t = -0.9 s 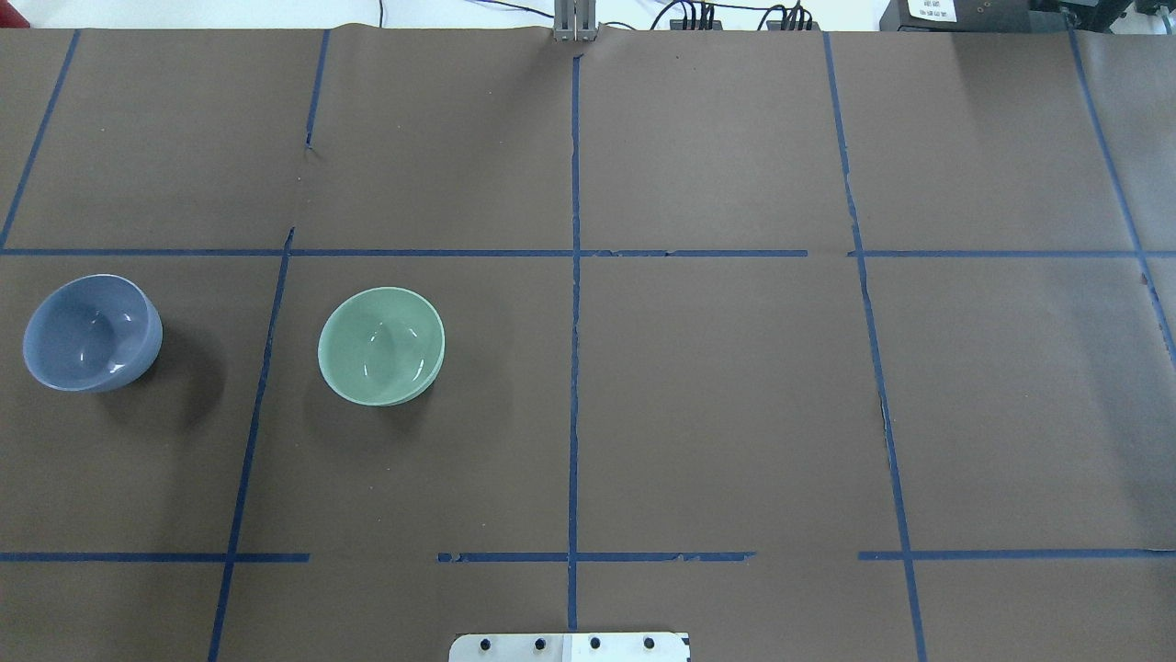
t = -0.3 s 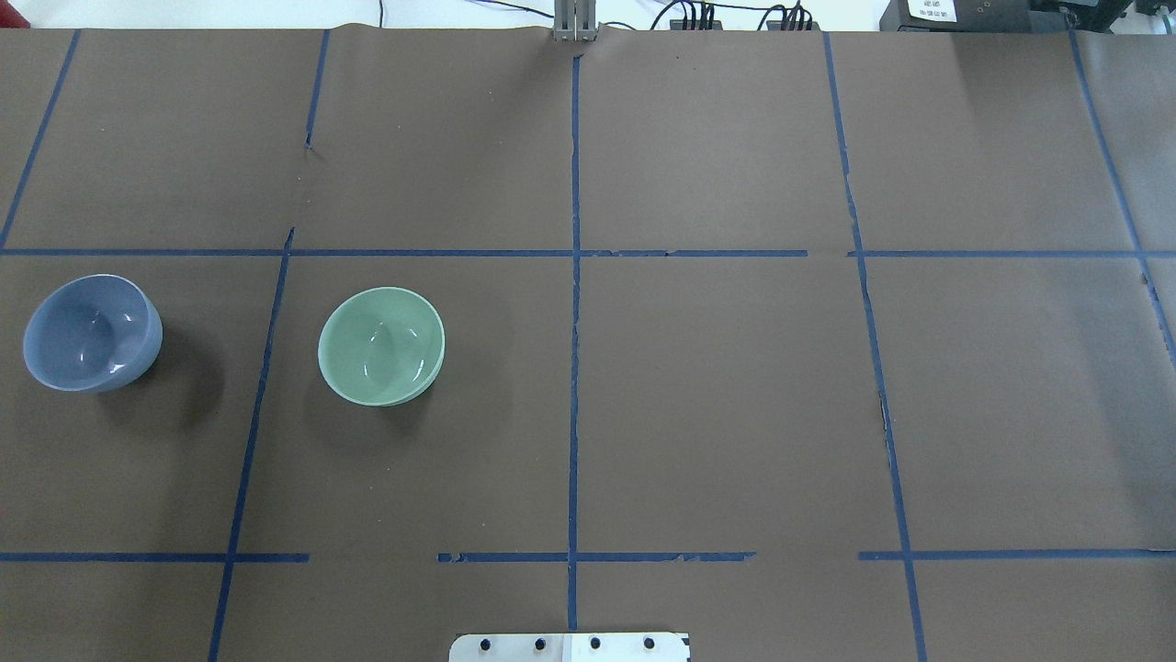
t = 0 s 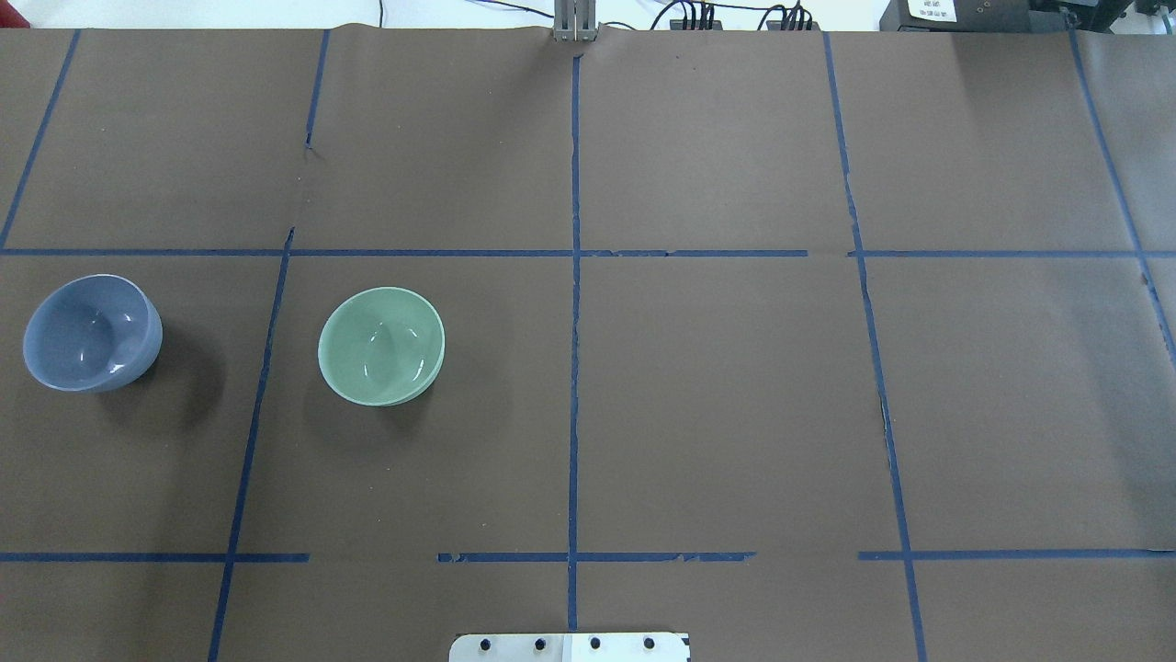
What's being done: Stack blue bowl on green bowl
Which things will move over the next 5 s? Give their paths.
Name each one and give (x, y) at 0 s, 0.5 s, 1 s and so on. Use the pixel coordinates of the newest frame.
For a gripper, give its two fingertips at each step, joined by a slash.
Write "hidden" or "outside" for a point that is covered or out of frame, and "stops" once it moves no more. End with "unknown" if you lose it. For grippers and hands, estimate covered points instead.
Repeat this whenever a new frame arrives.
blue bowl: (92, 333) (92, 333) (92, 333) (93, 333) (94, 333) (108, 334) (159, 283) (293, 291) (367, 317) (382, 337) (384, 344)
robot's left gripper: outside outside outside/(15, 334) outside/(54, 329) (28, 341)/(50, 340) (48, 342)/(51, 342) (89, 298)/(92, 297) (230, 316)/(233, 315) (308, 342)/(311, 340) (323, 364)/(326, 363) (323, 369)/(328, 367)

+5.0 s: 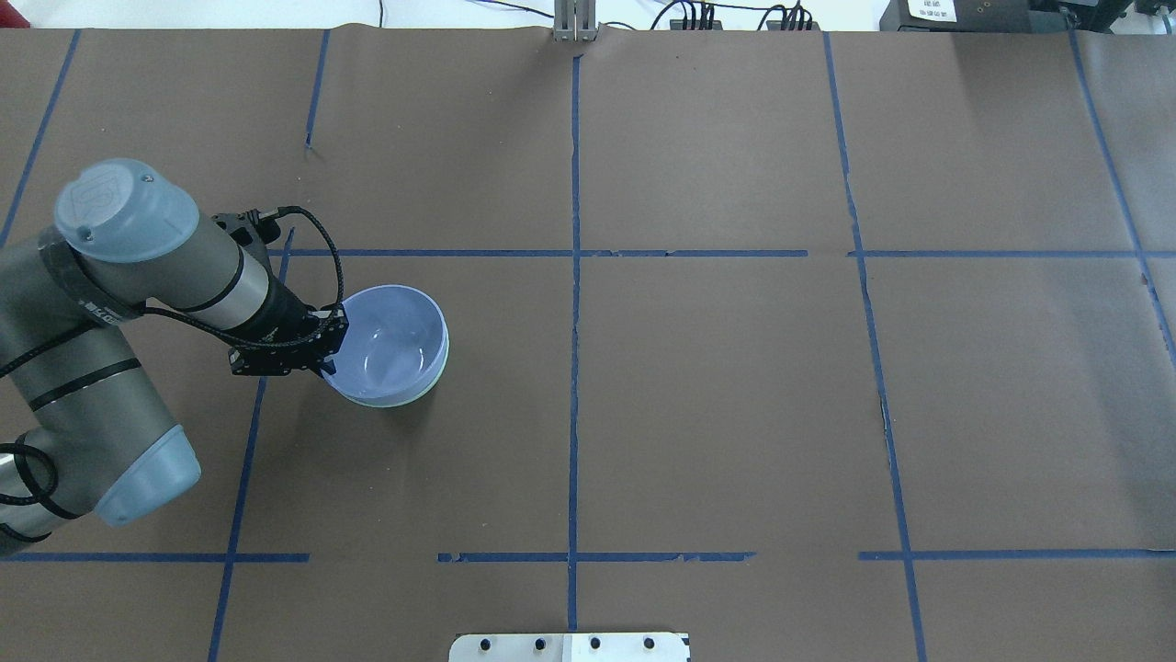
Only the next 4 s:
robot's left gripper: (323, 369)/(327, 367) (289, 361)/(344, 338) (118, 291)/(194, 282) outside outside outside outside outside outside

